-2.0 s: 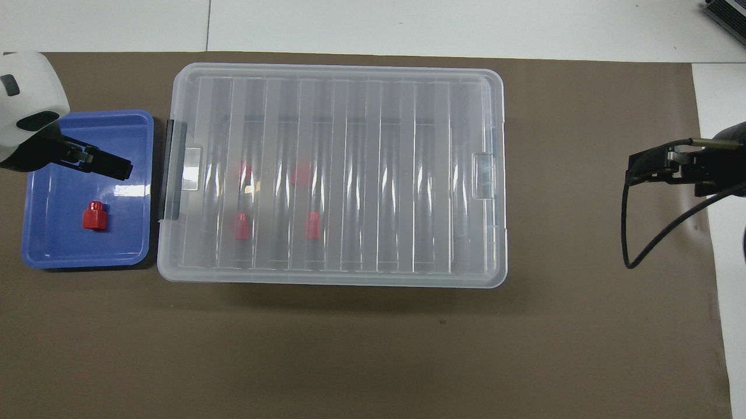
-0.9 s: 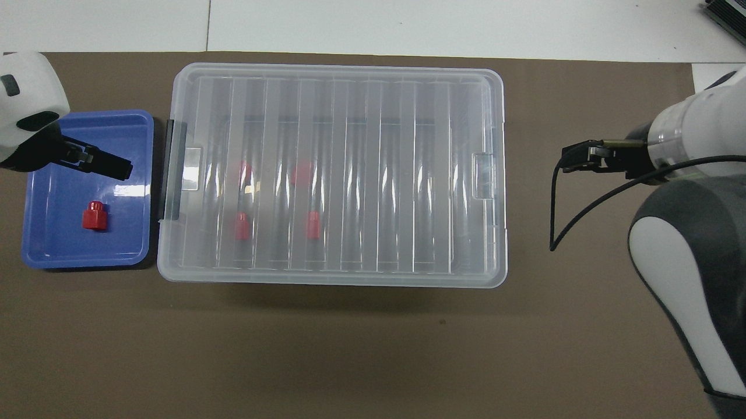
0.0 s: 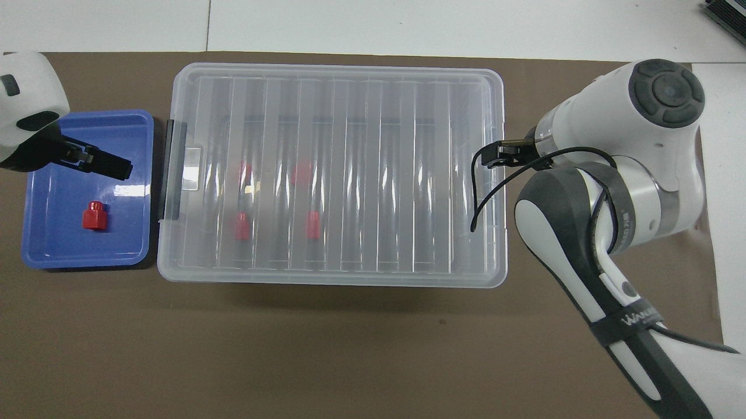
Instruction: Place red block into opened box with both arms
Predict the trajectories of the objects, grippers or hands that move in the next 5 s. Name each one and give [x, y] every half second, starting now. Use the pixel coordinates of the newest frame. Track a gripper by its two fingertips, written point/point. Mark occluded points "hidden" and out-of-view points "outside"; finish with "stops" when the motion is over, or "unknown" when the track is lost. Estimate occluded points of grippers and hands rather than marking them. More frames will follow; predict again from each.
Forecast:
clear plastic lid: [337, 175] [337, 175] [364, 175] [414, 176] [435, 176] [469, 178] stops
robot's left gripper: [124, 169]/[65, 151] [124, 169]/[65, 151] [123, 169]/[65, 151] [123, 169]/[65, 151] [123, 169]/[65, 151] [123, 169]/[65, 151] [88, 169]/[28, 156] [34, 181]/outside [68, 191]/[12, 189] [84, 195]/[37, 197] [106, 207]/[63, 213]
robot's right gripper: [538, 164]/[491, 163] [538, 172]/[491, 173] [564, 163]/[517, 171] [611, 156]/[566, 173] [651, 155]/[609, 178] [661, 155]/[620, 179] [678, 167]/[627, 182] [684, 180]/[623, 178] [712, 187]/[645, 179] [698, 190]/[632, 184] [689, 193]/[624, 187]

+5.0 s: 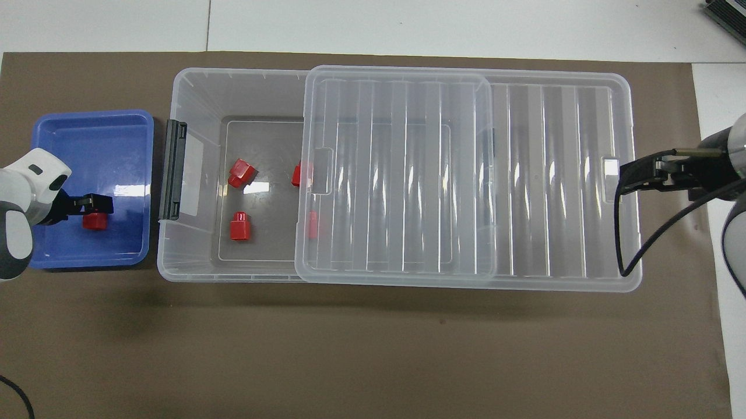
red block: [96, 216] [96, 216] [96, 216] [94, 215] [93, 203] [149, 179] [221, 183] [240, 188] [262, 194] [271, 200] [271, 201]
robot's left gripper: [106, 207]/[62, 213] [113, 215]/[70, 221] [110, 216]/[77, 221] [104, 218]/[89, 220] [88, 196]/[70, 200] [168, 173]/[151, 184] [236, 173]/[221, 184] [264, 186]/[250, 194] [276, 193]/[262, 199] [278, 200]/[264, 206] [278, 200]/[265, 206]
robot's right gripper: [689, 193]/[624, 187] [687, 193]/[623, 187] [688, 193]/[624, 187] [688, 193]/[624, 187] [688, 193]/[624, 187] [688, 186]/[629, 179] [670, 170]/[661, 168] [660, 164]/[660, 164] [648, 161]/[648, 161] [639, 160]/[638, 160] [638, 160]/[637, 159]

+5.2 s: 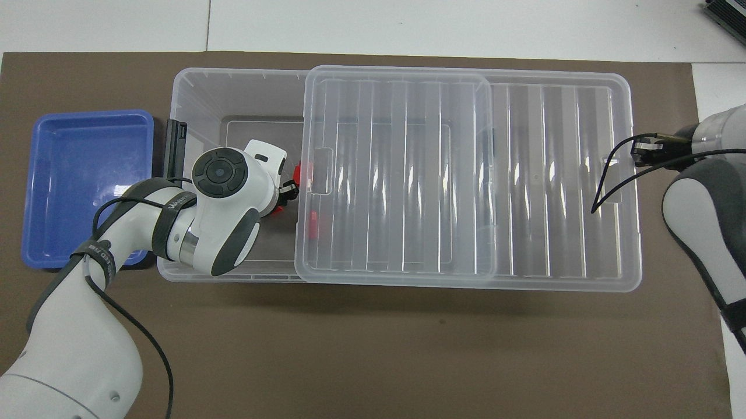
clear plastic lid: [469, 178] [469, 178] [469, 178] [462, 178] [441, 178] [410, 176] [379, 175] [355, 175] [347, 175] [340, 175] [337, 175]
robot's left gripper: [281, 199]/[262, 208] [288, 197]/[251, 214] [277, 192]/[237, 210] [209, 181]/[156, 197] [131, 189]/[64, 201] [82, 206]/[11, 210] [94, 205]/[26, 207] [73, 204]/[6, 200] [88, 205]/[23, 200] [97, 199]/[33, 192] [93, 198]/[30, 192]
robot's right gripper: [638, 160]/[637, 159] [638, 160]/[637, 159] [638, 159]/[637, 159] [636, 159]/[636, 159] [613, 158]/[612, 158] [576, 163]/[575, 163] [546, 169]/[546, 169] [526, 173]/[526, 173] [517, 175]/[516, 175] [514, 176]/[514, 176] [510, 177]/[510, 177]

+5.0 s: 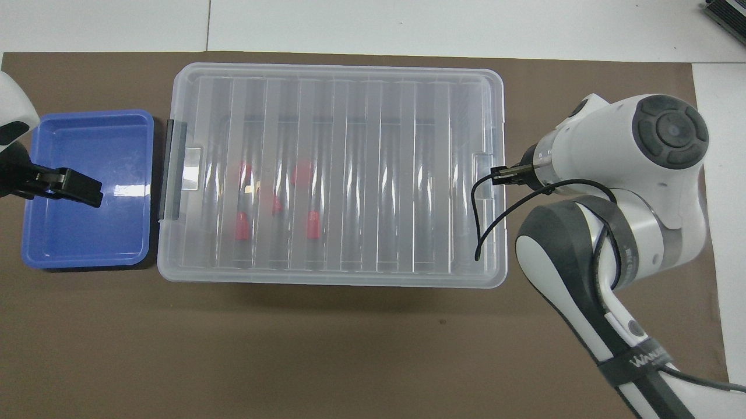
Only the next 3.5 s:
robot's right gripper: [510, 177]/[510, 177] [514, 175]/[513, 175] [554, 181]/[554, 181] [566, 178]/[565, 178] [656, 177]/[611, 166] [704, 189]/[640, 172] [704, 202]/[639, 186] [703, 203]/[638, 190]

